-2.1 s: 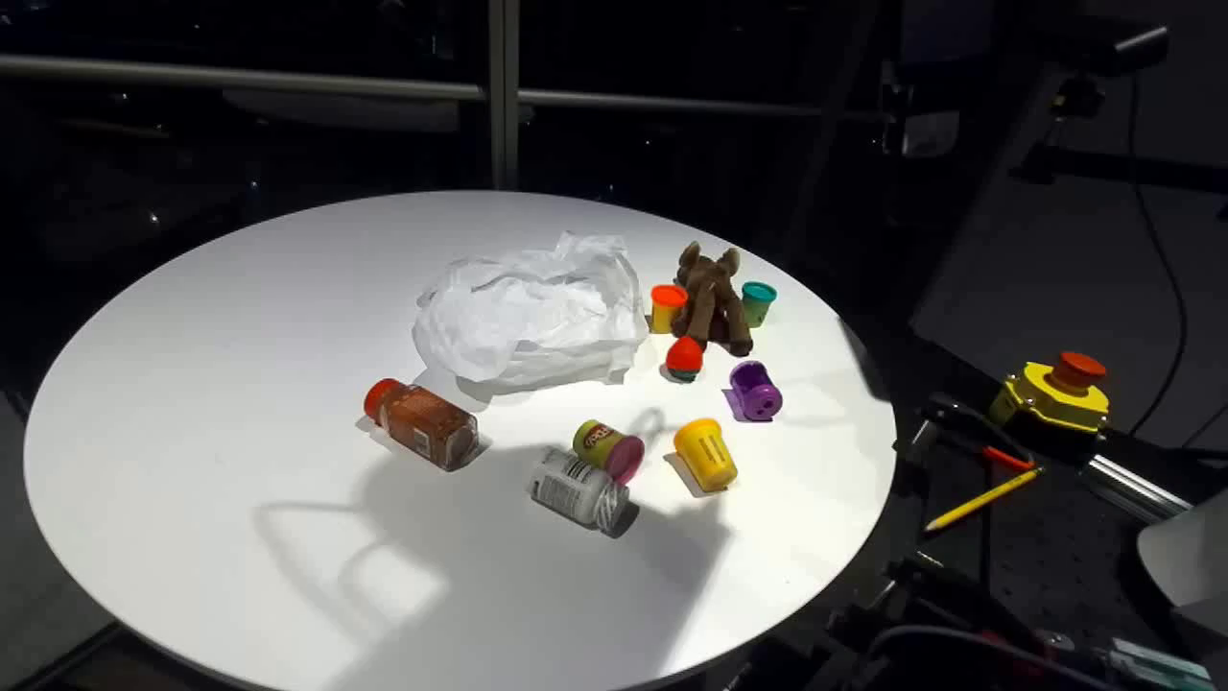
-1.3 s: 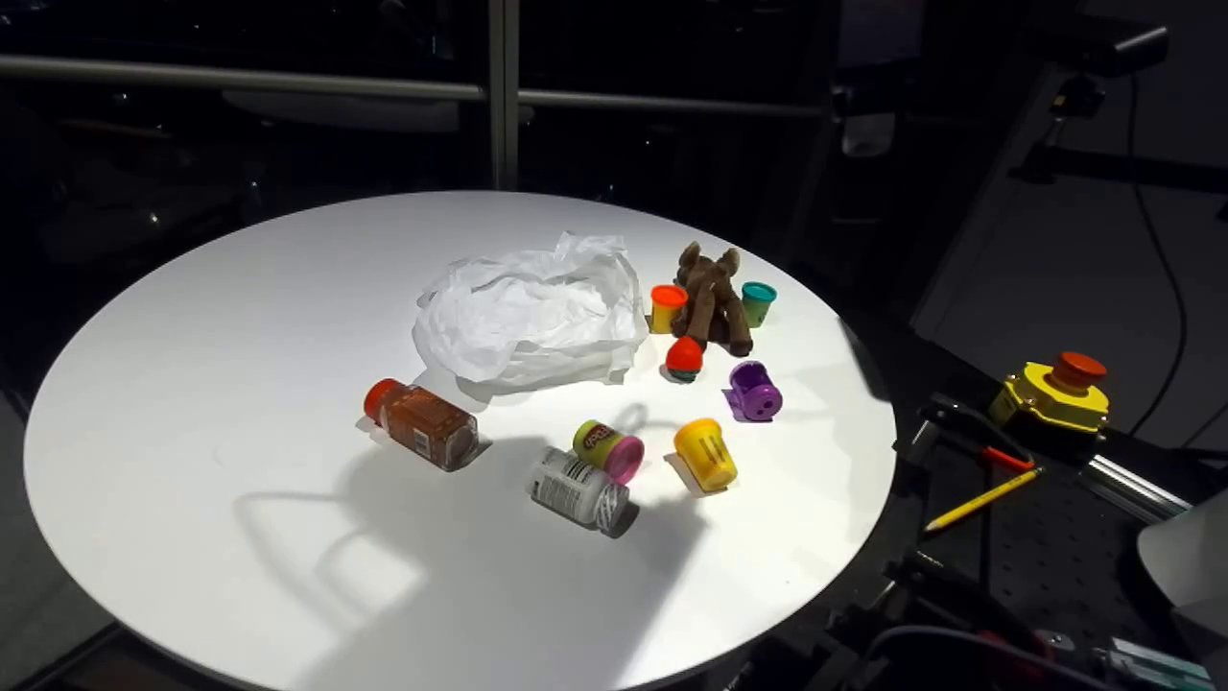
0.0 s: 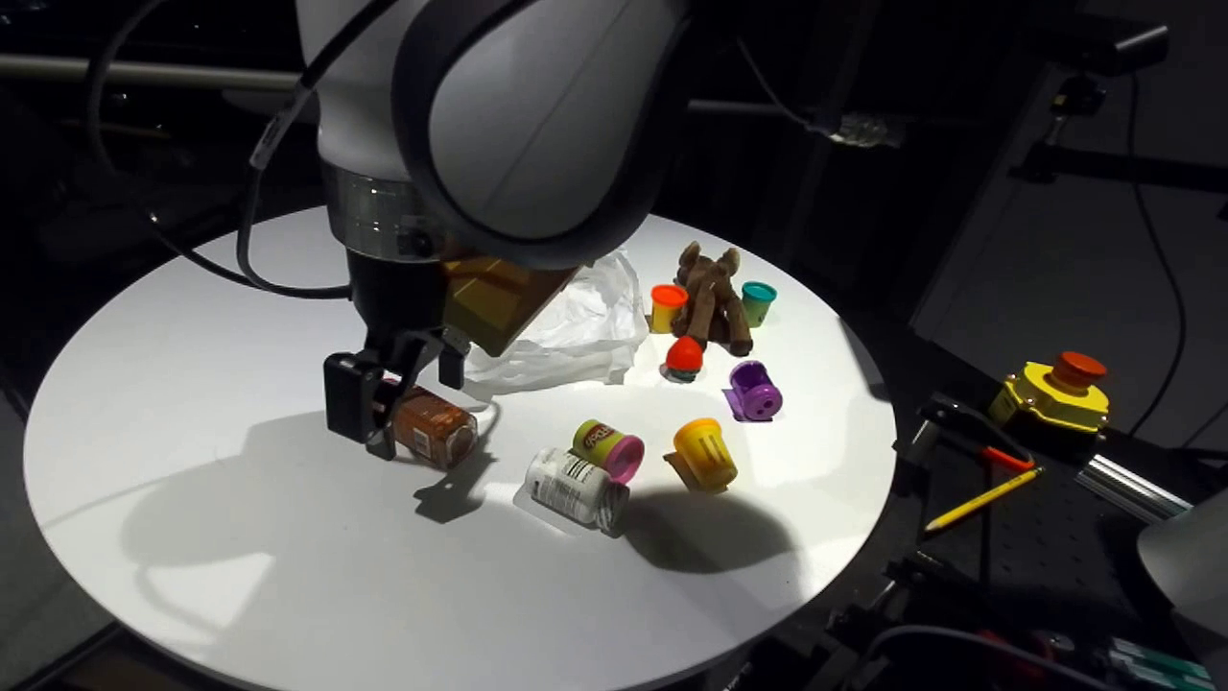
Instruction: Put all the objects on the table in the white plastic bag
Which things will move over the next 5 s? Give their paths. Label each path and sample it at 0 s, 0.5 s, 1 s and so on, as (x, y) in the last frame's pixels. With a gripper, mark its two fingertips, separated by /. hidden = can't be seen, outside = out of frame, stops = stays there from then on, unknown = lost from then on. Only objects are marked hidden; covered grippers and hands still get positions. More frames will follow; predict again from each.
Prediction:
spice bottle with red cap: (422, 422) (422, 422) (420, 421) (414, 372) (437, 274) (516, 288) (514, 318) stops
white pill bottle: (579, 491) (579, 491) (579, 491) (579, 491) (579, 491) (579, 491) (579, 491) (579, 491) (579, 491) (585, 505) (590, 518)
gripper: (448, 386)/(386, 451) (443, 378)/(383, 438) (441, 400)/(402, 440) (409, 375)/(369, 400) (465, 246)/(424, 253) (534, 282)/(500, 289) (540, 286)/(488, 297) (551, 263)/(477, 277) (601, 365)/(533, 404) (638, 414)/(576, 464) (649, 436)/(599, 477)

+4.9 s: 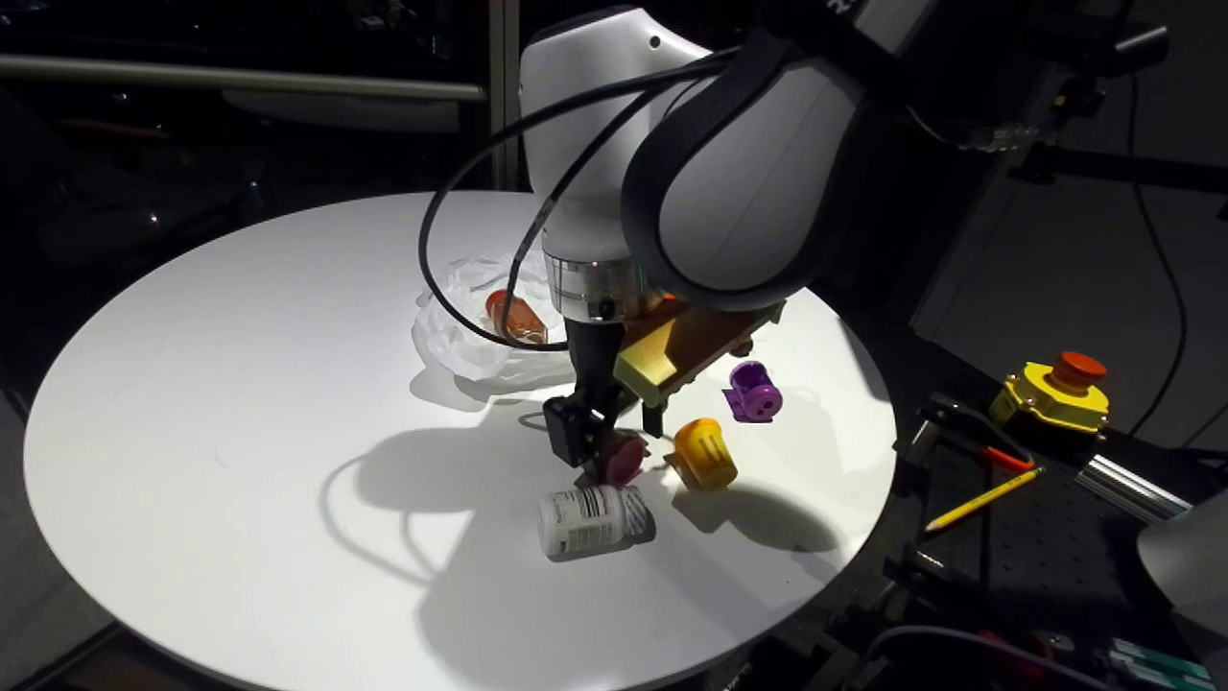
Play-Doh tub with pink lid: (612, 453) (612, 438) (587, 298) (564, 243) (550, 279) (549, 313) (549, 313) hidden hidden hidden hidden
white pill bottle: (591, 520) (587, 508) (591, 520) (587, 509) (588, 515) (588, 515) (591, 520) (590, 517) (588, 515) (587, 513) (579, 489)
gripper: (651, 431)/(597, 476) (628, 449)/(595, 471) (603, 307)/(566, 316) (578, 247)/(544, 250) (568, 284)/(533, 287) (562, 258)/(499, 264) (548, 315)/(479, 353) (600, 448)/(569, 533) (609, 453)/(623, 543) (583, 462)/(617, 545) (566, 482)/(585, 526)

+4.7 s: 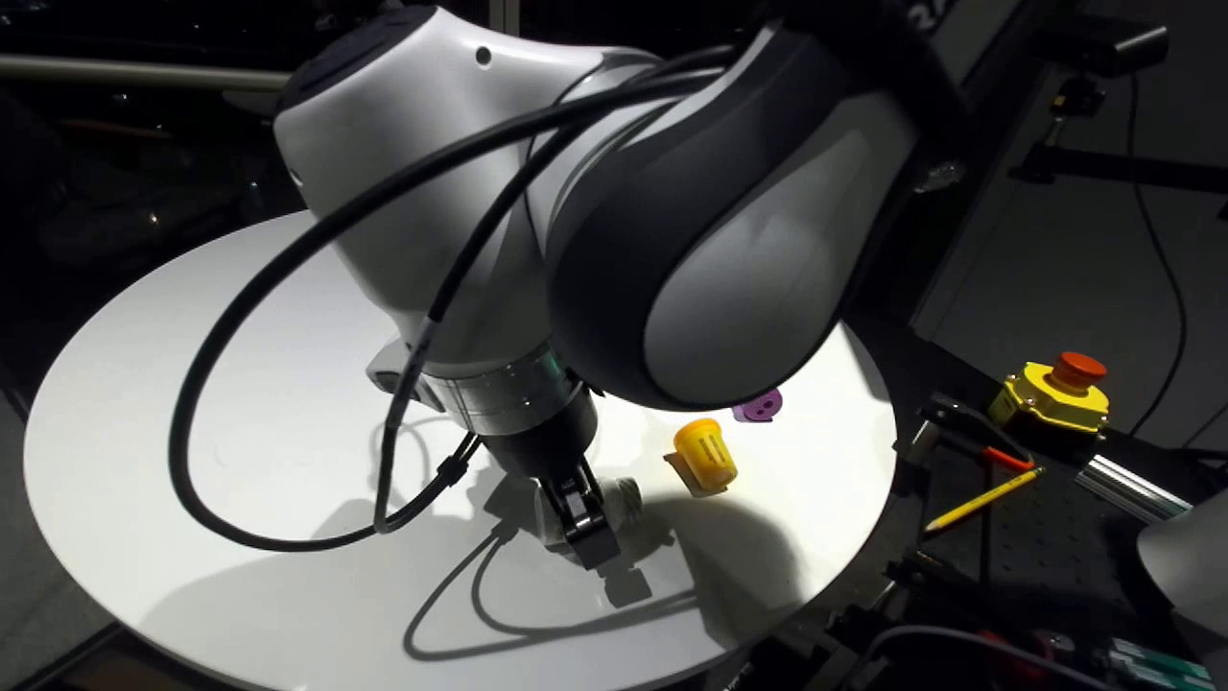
white pill bottle: (587, 513) (571, 468) (552, 324) (557, 243) (565, 267) (566, 287) stops
gripper: (573, 482)/(603, 549) (566, 466)/(582, 509) (535, 299)/(527, 326) (569, 217)/(550, 231) (572, 260)/(546, 270) (582, 272)/(545, 286) (566, 258)/(495, 259) (662, 355)/(586, 356) (747, 400)/(669, 412) (735, 402)/(660, 419) (738, 417)/(664, 436)

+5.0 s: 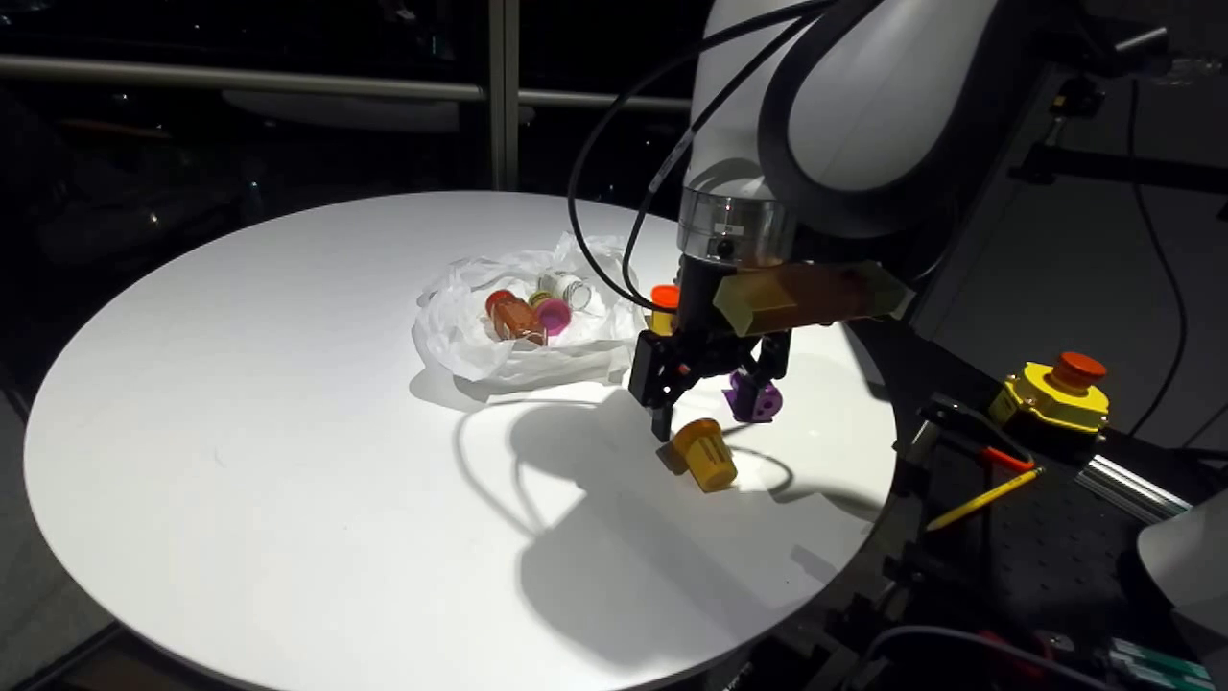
yellow tub with yellow lid: (704, 455) (704, 455) (697, 459) (607, 374) (557, 309) (522, 258) (532, 264) (520, 282) stops
gripper: (738, 417)/(664, 436) (735, 449)/(664, 470) (710, 466)/(676, 476) (630, 397)/(594, 406) (533, 250)/(496, 248) (537, 273)/(506, 274) (543, 269)/(516, 273) (540, 278)/(503, 283) (548, 256)/(488, 262) (608, 269)/(541, 280) (691, 292)/(621, 300)

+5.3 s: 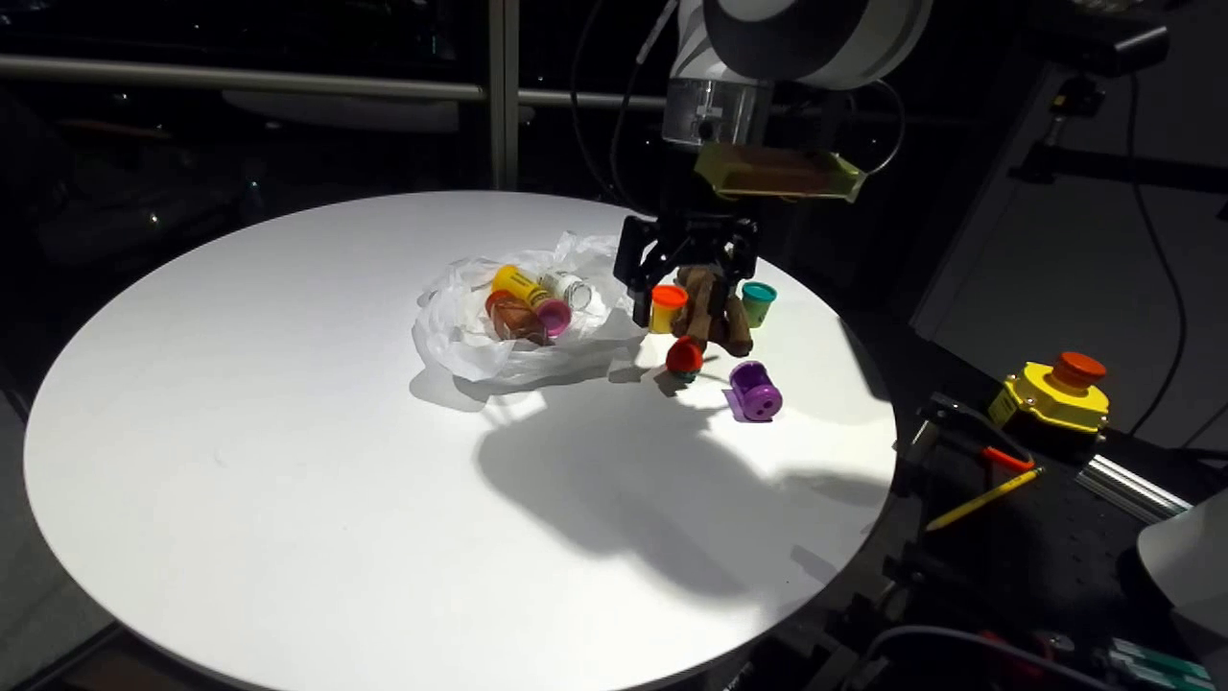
red toy strawberry: (683, 357) (683, 357) (683, 357) (683, 357) (683, 357) (628, 261) (584, 249) (586, 296) (593, 315) stops
gripper: (711, 315)/(644, 324) (723, 354)/(659, 366) (720, 346)/(659, 357) (707, 354)/(658, 364) (697, 363)/(665, 369) (647, 275)/(610, 276) (593, 247)/(557, 246) (598, 300)/(565, 302) (618, 275)/(556, 280) (689, 250)/(623, 248) (781, 294)/(714, 291)

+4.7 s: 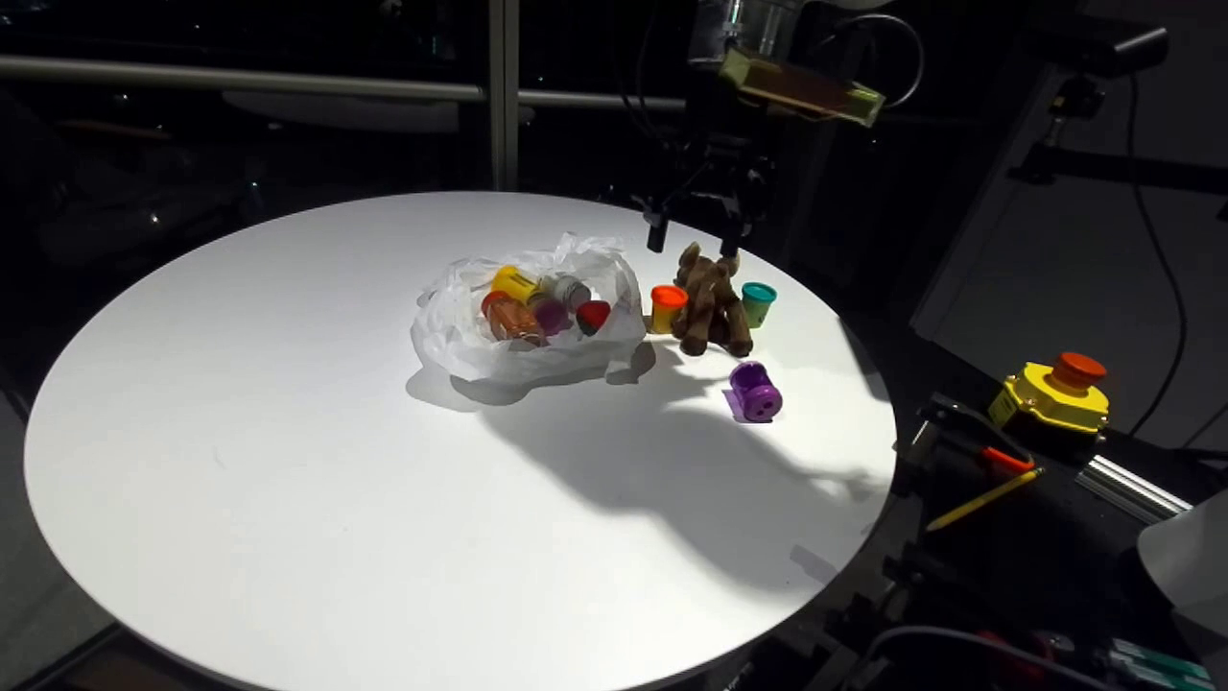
purple plastic toy: (754, 392) (754, 392) (754, 392) (754, 392) (755, 395) (760, 403) (764, 409) (764, 409) (764, 409) (758, 413) (730, 369)
gripper: (726, 255)/(660, 252) (790, 318)/(724, 317) (783, 364)/(720, 369) (771, 373)/(713, 382) (752, 367)/(718, 371) (746, 390)/(712, 394) (759, 386)/(717, 391) (780, 346)/(719, 350) (782, 393)/(717, 399) (774, 415)/(729, 420) (750, 391)/(717, 393)

